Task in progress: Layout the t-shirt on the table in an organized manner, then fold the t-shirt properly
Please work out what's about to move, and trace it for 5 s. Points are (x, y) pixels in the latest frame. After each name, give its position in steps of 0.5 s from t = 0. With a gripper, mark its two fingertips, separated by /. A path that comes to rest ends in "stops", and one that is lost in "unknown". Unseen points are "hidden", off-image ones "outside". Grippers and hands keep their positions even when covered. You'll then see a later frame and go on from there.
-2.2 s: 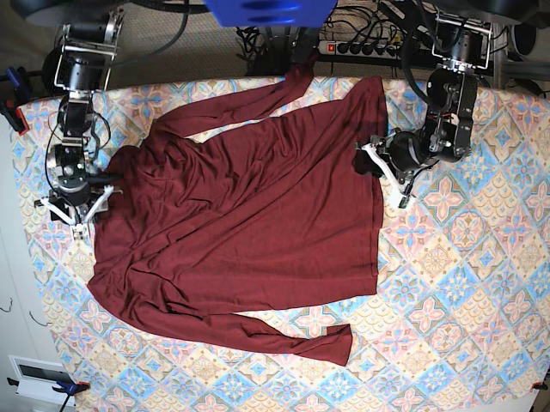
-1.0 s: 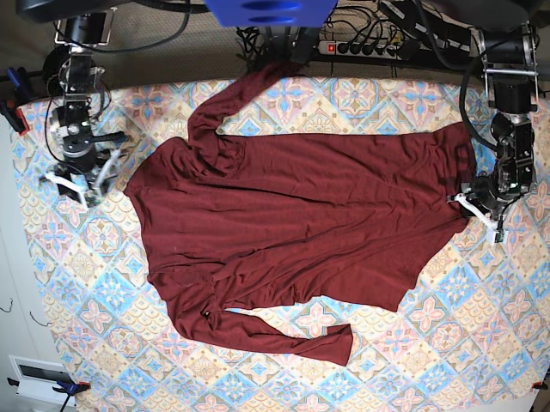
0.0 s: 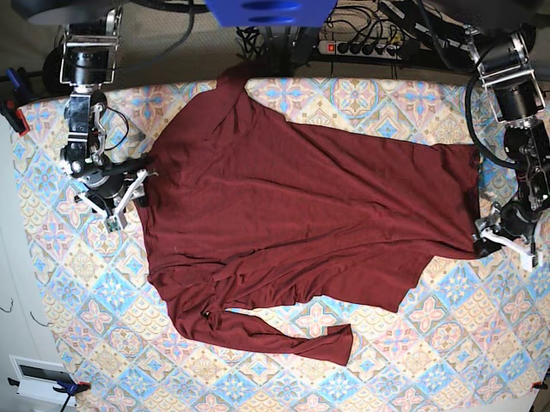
dark red long-sleeved t-shirt: (280, 216) (274, 214) (267, 211) (261, 209) (258, 209) stops
robot's left gripper: (496, 236)/(475, 244) (487, 250)/(466, 258) (455, 267)/(434, 275) (414, 285)/(392, 291) (409, 285)/(386, 291) (399, 270)/(376, 271) (408, 269)/(407, 269) (456, 263)/(445, 265) (441, 265)/(427, 271) (448, 249)/(435, 257) (450, 243)/(436, 250)
robot's right gripper: (145, 191)/(127, 197) (127, 200)/(126, 200) (94, 202)/(92, 202) (82, 213)/(81, 213) (77, 211)/(76, 211) (69, 205)/(68, 205) (68, 204)/(67, 204) (68, 201)/(67, 201) (60, 217)/(41, 217) (105, 262)/(86, 271) (77, 224)/(60, 232)

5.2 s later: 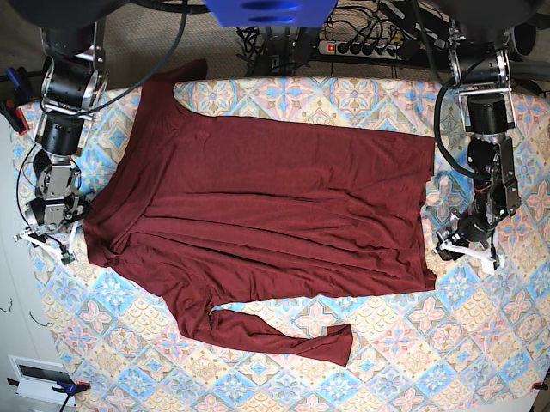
dark red long-sleeved t-shirt: (256, 211) (256, 211) (256, 211) (256, 211) (241, 214) (227, 217) stops
robot's left gripper: (449, 242)/(436, 250) (444, 239)/(430, 245) (437, 231)/(427, 235) (436, 230)/(426, 233) (435, 230)/(426, 233) (389, 217)/(379, 215) (311, 127)/(295, 115) (289, 123)/(274, 109) (291, 127)/(276, 114) (292, 128)/(276, 115) (296, 133)/(281, 120)
robot's right gripper: (59, 215)/(42, 222) (87, 226)/(87, 226) (122, 201)/(121, 201) (114, 213)/(114, 213) (79, 212)/(79, 212) (59, 220)/(59, 220) (38, 214)/(38, 214) (68, 151)/(51, 157) (114, 108)/(92, 115) (131, 90)/(110, 95) (149, 97)/(147, 98)

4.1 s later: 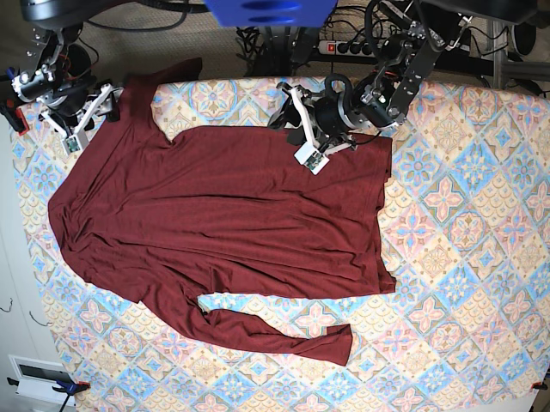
dark red long-sleeved t-shirt: (225, 217) (226, 218) (227, 219) (231, 224) (238, 236) (240, 241) stops
robot's left gripper: (291, 129)/(276, 116) (291, 129)/(276, 116) (297, 133)/(282, 119) (280, 132)/(264, 119) (244, 130)/(228, 117) (211, 144)/(191, 118) (168, 153)/(158, 120) (176, 185)/(163, 152) (216, 200)/(197, 172) (245, 187)/(227, 157) (219, 139)/(209, 101)
robot's right gripper: (115, 106)/(94, 112) (141, 88)/(120, 95) (141, 114)/(140, 114) (115, 194)/(114, 194) (130, 265)/(129, 265) (112, 260)/(102, 257) (93, 226)/(80, 225) (78, 143)/(72, 143) (153, 109)/(148, 112) (184, 149)/(179, 154) (125, 170)/(120, 173)

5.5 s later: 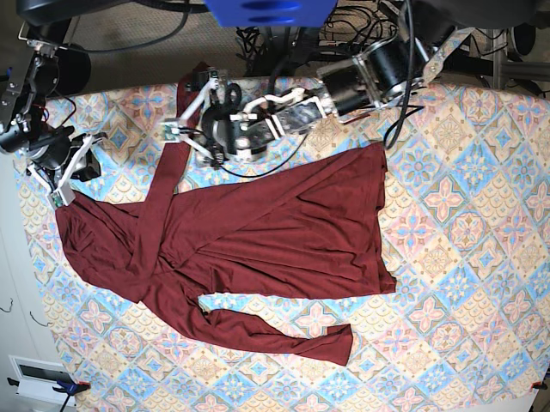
dark red long-sleeved t-shirt: (241, 241) (241, 240) (242, 238) (246, 231) (253, 227) (254, 227) (250, 228) (241, 227) (222, 219) stops
robot's left gripper: (190, 128)/(189, 83) (202, 108)/(203, 104) (296, 122)/(296, 119) (407, 108)/(407, 105) (445, 133)/(444, 130) (426, 155)/(425, 153) (428, 153)/(426, 150) (405, 152)/(403, 150) (390, 158)/(388, 155) (399, 146)/(387, 130) (405, 143)/(391, 125)
robot's right gripper: (99, 165)/(93, 167) (96, 168)/(90, 170) (97, 168)/(91, 171) (93, 184)/(87, 186) (121, 169)/(116, 172) (152, 164)/(146, 168) (127, 154)/(121, 158) (76, 135)/(71, 138) (57, 126)/(51, 128) stops

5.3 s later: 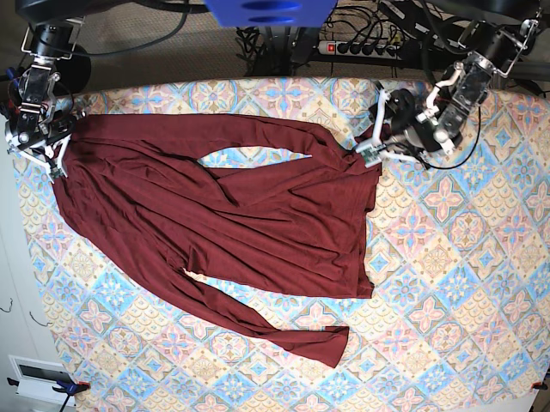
dark red long-sleeved t-shirt: (221, 216) (222, 215) (223, 215) (223, 215) (225, 213) (227, 209) (227, 207) (226, 207) (226, 207) (238, 209) (278, 216)
robot's left gripper: (394, 129)/(383, 110) (428, 96)/(427, 95) (438, 103)/(437, 100) (438, 146)/(429, 124) (381, 154)/(372, 147) (399, 146)/(399, 146) (443, 146)/(443, 145) (442, 204)/(435, 201) (355, 252)/(340, 250) (376, 250)/(376, 250) (449, 244)/(449, 244)
robot's right gripper: (57, 127)/(51, 129) (58, 129)/(52, 132) (58, 129)/(52, 132) (58, 129)/(52, 132) (60, 129)/(55, 131) (61, 129)/(55, 132) (61, 129)/(55, 132) (61, 159)/(56, 162) (119, 156)/(114, 160) (131, 175)/(125, 179) (122, 205)/(116, 209)

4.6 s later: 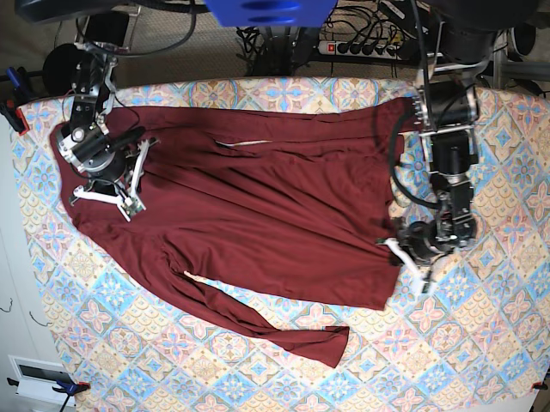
dark red long-sleeved t-shirt: (242, 210) (287, 218) (287, 218) (287, 218) (287, 218) (279, 220) (271, 222) (266, 223) stops
robot's left gripper: (399, 249)/(398, 249) (447, 243)/(447, 243) (450, 236)/(432, 235) (452, 229)/(435, 229) (449, 230)/(431, 230) (439, 226)/(421, 226) (436, 219)/(418, 219) (429, 209)/(411, 206) (428, 173)/(408, 164) (412, 154)/(394, 146) (446, 154)/(445, 153)
robot's right gripper: (130, 184)/(124, 188) (121, 203)/(115, 206) (126, 233)/(110, 241) (163, 253)/(148, 263) (182, 241)/(169, 251) (175, 244)/(168, 250) (135, 264)/(133, 266) (124, 287)/(106, 296) (107, 252)/(94, 260) (104, 218)/(90, 224) (98, 189)/(83, 196)

